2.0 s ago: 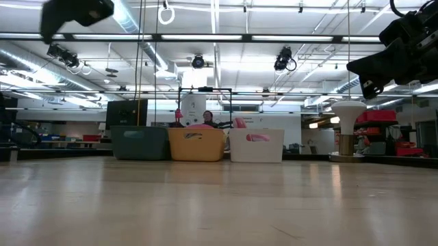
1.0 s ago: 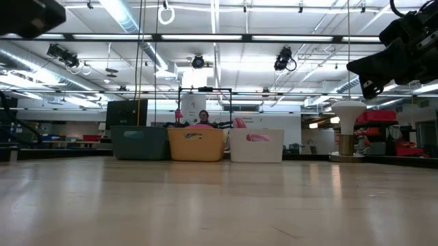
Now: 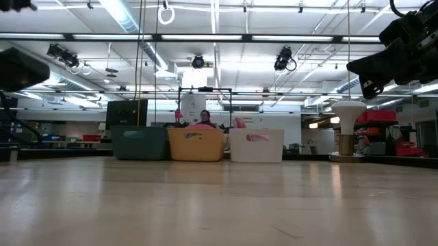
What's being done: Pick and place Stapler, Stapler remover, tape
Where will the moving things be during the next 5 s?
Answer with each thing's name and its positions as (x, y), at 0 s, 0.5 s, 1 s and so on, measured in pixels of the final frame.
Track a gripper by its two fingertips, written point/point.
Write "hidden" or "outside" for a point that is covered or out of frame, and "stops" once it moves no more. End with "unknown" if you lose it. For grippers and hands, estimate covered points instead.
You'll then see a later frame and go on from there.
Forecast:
pale mint stapler: hidden hidden hidden hidden hidden hidden hidden hidden (113, 103) (133, 100) (153, 97)
robot's left gripper: outside outside outside outside outside outside outside (6, 71)/outside (117, 106)/(107, 100) (151, 103)/(150, 100) (154, 93)/(156, 91)

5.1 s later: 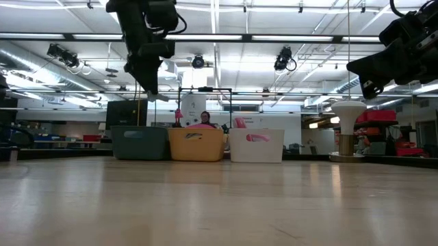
pale mint stapler: (157, 96) (142, 98) (153, 110) hidden hidden hidden hidden hidden hidden hidden hidden
robot's left gripper: (152, 94)/(156, 93) (141, 97)/(148, 97) (151, 109)/(158, 110) (150, 127)/(157, 127) (149, 131)/(156, 131) (144, 131)/(161, 131) (140, 129)/(158, 129) (146, 113)/(161, 107) (143, 108)/(151, 97) (125, 97)/(113, 74) (58, 72)/outside

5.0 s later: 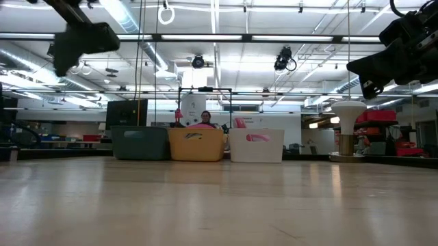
robot's left gripper: (58, 72)/outside (44, 29)/outside outside (58, 22)/outside (44, 68)/outside (27, 129)/outside (2, 177)/outside outside outside outside outside

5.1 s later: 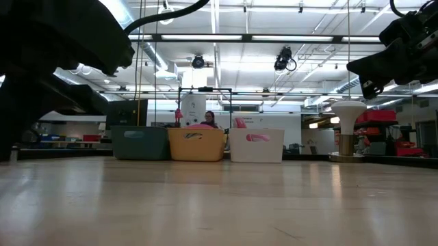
pink stapler: hidden hidden hidden (98, 85) (144, 86) (170, 70) (169, 81) (157, 94) (149, 107) (140, 119) (144, 125)
robot's left gripper: outside outside outside (127, 89)/(118, 82) (161, 101)/(158, 96) (178, 71)/(178, 67) (177, 85)/(179, 83) (160, 97)/(163, 96) (153, 100)/(156, 100) (143, 121)/(146, 121) (150, 127)/(153, 126)

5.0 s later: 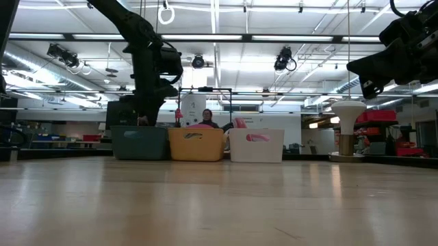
robot's left gripper: (150, 127)/(153, 126) (155, 126)/(159, 125) (153, 127)/(165, 124) (155, 115)/(165, 110) (167, 100)/(169, 94) (169, 94)/(168, 92) (173, 80)/(173, 80) (186, 87)/(186, 87) (155, 95)/(154, 94) (100, 95)/(100, 95) (83, 94)/(83, 94)

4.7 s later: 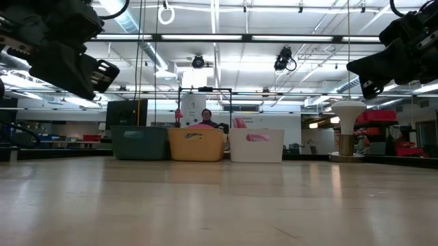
robot's left gripper: (90, 94)/(90, 94) (76, 98)/(76, 98) (67, 104)/(67, 104) (73, 93)/(73, 93) (91, 81)/(91, 81) (94, 67)/(94, 67) (93, 63)/(93, 63) (88, 60)/(88, 60) (91, 62)/(91, 62) (93, 57)/(93, 57) (93, 57)/(93, 56)

